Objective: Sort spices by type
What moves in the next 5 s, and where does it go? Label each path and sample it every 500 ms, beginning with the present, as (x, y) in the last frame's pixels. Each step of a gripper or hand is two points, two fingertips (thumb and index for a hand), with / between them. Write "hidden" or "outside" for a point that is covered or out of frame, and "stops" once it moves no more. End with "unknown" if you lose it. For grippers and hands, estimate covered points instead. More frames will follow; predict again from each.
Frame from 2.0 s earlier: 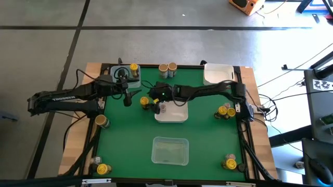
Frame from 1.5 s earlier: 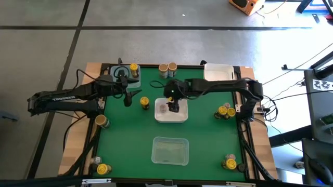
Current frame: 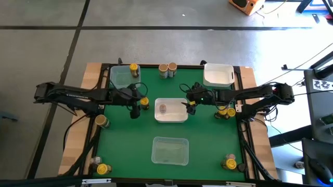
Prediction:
yellow-lidded spice jar: (145, 103) (145, 103) (145, 103) (145, 104) (144, 98) (137, 86) (131, 76) (133, 77) stops
robot's left gripper: (146, 97)/(147, 106) (145, 96)/(147, 104) (145, 97)/(146, 105) (146, 99)/(148, 106) (146, 96)/(148, 103) (134, 77)/(138, 83) (128, 71)/(134, 76) (130, 73)/(137, 77) (131, 76)/(137, 79) (131, 74)/(138, 78) (127, 73)/(134, 80)

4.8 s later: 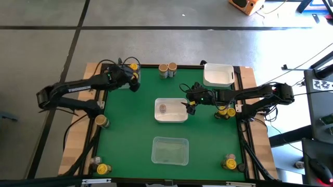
robot's left gripper: (128, 71)/(136, 77) (134, 83)/(138, 92) (141, 97)/(142, 107) (148, 105)/(147, 116) (141, 127)/(138, 138) (117, 148)/(113, 160) (105, 158)/(102, 170) (104, 162)/(101, 174) (105, 164)/(102, 176) (106, 158)/(104, 168) (110, 146)/(109, 155)
robot's right gripper: (181, 102)/(184, 92) (181, 102)/(184, 92) (181, 102)/(184, 92) (181, 102)/(184, 92) (181, 102)/(184, 92) (173, 96)/(177, 85) (172, 91)/(176, 81) stops

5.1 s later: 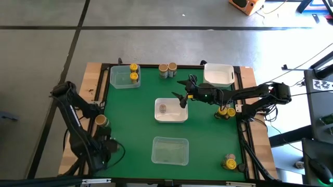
yellow-lidded spice jar: hidden (123, 124) (128, 100) hidden (120, 69) (119, 69) (118, 70) (118, 70) (118, 70) (118, 70) hidden
robot's left gripper: (112, 143)/(111, 152) (118, 120)/(119, 129) (124, 93)/(127, 101) (116, 73)/(121, 79) (117, 67)/(123, 71) (118, 67)/(124, 70) (117, 69)/(123, 72) (116, 68)/(124, 72) (113, 62)/(121, 66) (121, 58)/(129, 63) (132, 70)/(137, 78)
robot's right gripper: (172, 92)/(177, 82) (171, 91)/(176, 80) (170, 86)/(176, 75) (169, 94)/(172, 82) (169, 94)/(172, 82) (169, 90)/(174, 78) (169, 90)/(174, 78) (169, 90)/(174, 78) (169, 90)/(174, 78) (170, 92)/(174, 81) (174, 81)/(182, 72)

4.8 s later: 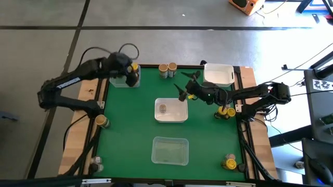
tan-lidded spice jar: (172, 70) (172, 70) (172, 70) (172, 70) (172, 70) (172, 70) (172, 70) (173, 70) (173, 71) (173, 71) (183, 63)
human hand: outside outside outside outside outside (189, 175)/(190, 162) (189, 175)/(190, 163) (189, 177)/(190, 165) (189, 177)/(189, 165) (189, 177)/(189, 168) (203, 183)/(206, 174)
robot's left gripper: (130, 65)/(136, 72) (133, 83)/(137, 91) (136, 88)/(139, 97) (137, 82)/(140, 92) (137, 81)/(140, 91) (136, 78)/(140, 88) stops
robot's right gripper: (173, 83)/(181, 73) (174, 79)/(181, 70) (176, 72)/(183, 64) (174, 65)/(181, 57) (171, 67)/(174, 58) (169, 68)/(172, 59) (169, 69)/(172, 61) (170, 71)/(173, 62) (171, 74)/(175, 65) (171, 73)/(174, 66) (180, 64)/(184, 56)

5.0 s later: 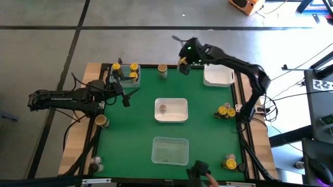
tan-lidded spice jar: (183, 63) (202, 58) (214, 64) (216, 68) (211, 68) stops
human hand: (203, 183)/(206, 174) (230, 184)/(234, 175) outside outside outside outside outside (208, 184)/(214, 176) (190, 184)/(195, 175) (179, 182)/(184, 172) (175, 180)/(180, 170)
robot's right gripper: (180, 64)/(184, 56) (201, 58)/(208, 51) (212, 63)/(220, 58) (212, 68)/(220, 63) (206, 65)/(213, 61) (205, 68)/(213, 64) (204, 64)/(213, 59) (183, 65)/(190, 57) (169, 67)/(176, 59) (163, 68)/(170, 61) (159, 69)/(165, 62)

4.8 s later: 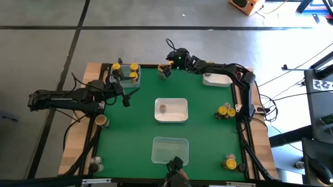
tan-lidded spice jar: (163, 71) (163, 71) (163, 71) (162, 71) (168, 65) (186, 55) (207, 54) (219, 62) hidden hidden hidden
human hand: (175, 180)/(180, 169) (174, 180)/(179, 170) (173, 180)/(178, 170) (173, 180)/(177, 171) (183, 183)/(187, 173) outside outside outside outside outside outside
robot's right gripper: (160, 67)/(166, 59) (159, 72)/(164, 64) (160, 73)/(165, 66) (160, 71)/(164, 66) (161, 68)/(165, 62) (184, 54)/(190, 47) (205, 52)/(213, 46) (217, 61)/(225, 57) (217, 68)/(225, 65) stops

